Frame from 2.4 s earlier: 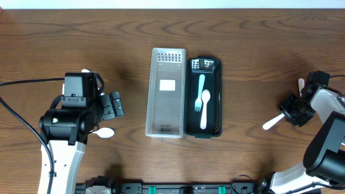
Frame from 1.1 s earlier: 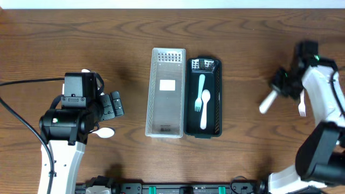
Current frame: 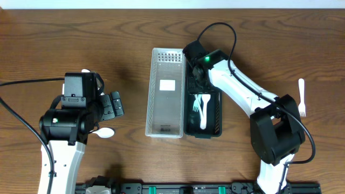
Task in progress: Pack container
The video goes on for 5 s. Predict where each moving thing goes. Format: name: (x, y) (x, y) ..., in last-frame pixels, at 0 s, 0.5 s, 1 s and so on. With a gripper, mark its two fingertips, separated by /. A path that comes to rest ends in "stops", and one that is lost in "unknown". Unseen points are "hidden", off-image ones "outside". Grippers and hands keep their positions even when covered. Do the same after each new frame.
white plastic fork: (302, 98) (302, 98) (302, 98) (302, 98) (302, 98) (302, 98) (301, 98) (301, 98) (298, 78) (237, 62) (203, 82)
robot's right gripper: (194, 90)/(206, 90) (217, 50)/(234, 52) (310, 58)/(337, 67) (302, 82)/(327, 91) (291, 90)/(312, 98) (293, 95)/(312, 102) (298, 97)/(306, 101) (301, 98)/(303, 99) (296, 83)/(299, 84) (231, 58)/(234, 59) (198, 89)/(200, 89)

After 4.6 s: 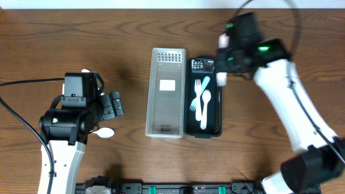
white plastic fork: (222, 60) (198, 88) (193, 94) stops
robot's left gripper: (87, 109)/(117, 102) (87, 109)/(117, 102) (87, 109)/(117, 102) (75, 90)/(105, 80) (77, 85)/(100, 72) (85, 89)/(104, 75) (86, 91)/(104, 77) (85, 92)/(103, 77) (87, 91)/(107, 80) stops
robot's right gripper: (218, 64)/(220, 65) (195, 91)/(202, 91) (193, 90)/(203, 89) (246, 31)/(269, 34) (288, 41)/(310, 48) (285, 48)/(307, 55) stops

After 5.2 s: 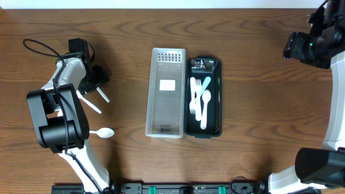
white plastic spoon: (95, 86) (96, 85) (97, 82) (113, 74) (163, 80) (170, 97) stops
robot's left gripper: (89, 89)/(103, 82) (93, 86)/(98, 83) (95, 84)/(96, 84) (109, 59)/(110, 59) (164, 74)/(164, 74) (165, 89)/(172, 90) (133, 63)/(161, 65) (35, 99)/(47, 71) (33, 98)/(58, 84) (45, 105)/(71, 101) (53, 108)/(74, 106)

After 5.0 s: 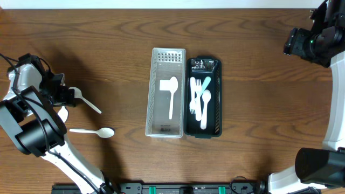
white plastic spoon: (63, 103) (63, 104) (66, 88) (107, 79) (170, 82) (171, 94) stops
robot's left gripper: (53, 108)/(74, 106) (63, 107)/(64, 107) (66, 102)/(67, 102) (126, 62)/(126, 62) (168, 84)/(169, 84) (164, 91)/(172, 94) (135, 60)/(155, 70) (53, 83)/(76, 68) (70, 98)/(88, 84) (78, 101)/(94, 87) (82, 100)/(93, 90)

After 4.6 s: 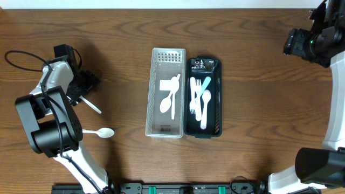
white plastic spoon: (85, 100) (85, 99) (86, 98) (88, 96) (102, 74) (163, 79) (161, 87) (161, 93) stops
robot's left gripper: (79, 101)/(95, 87) (83, 100)/(93, 91) (86, 98)/(91, 93) (88, 96)/(89, 95) (104, 68)/(105, 67) (163, 74)/(164, 74) (163, 89)/(169, 90) (141, 66)/(161, 71) (65, 118)/(71, 89) (85, 138)/(86, 112) (88, 141)/(93, 117)

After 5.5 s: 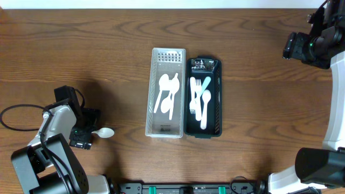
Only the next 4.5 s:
white plastic spoon: (92, 132) (92, 132) (92, 132) (92, 129) (97, 115) (129, 81) (160, 85) (164, 93) stops
robot's left gripper: (89, 144)/(97, 121) (90, 139)/(95, 124) (91, 135)/(94, 128) (92, 132)/(93, 131) (95, 117)/(95, 117) (137, 72)/(138, 72) (162, 81)/(162, 81) (159, 84)/(169, 86) (130, 48)/(158, 52) (78, 34)/(108, 32)
robot's right gripper: (285, 51)/(309, 58) (284, 51)/(309, 59) (284, 51)/(309, 59) (284, 50)/(309, 58) (285, 49)/(309, 56) (285, 45)/(310, 52) (285, 45)/(310, 52) (285, 45)/(310, 52) (256, 18)/(287, 21) (239, 25)/(268, 24)

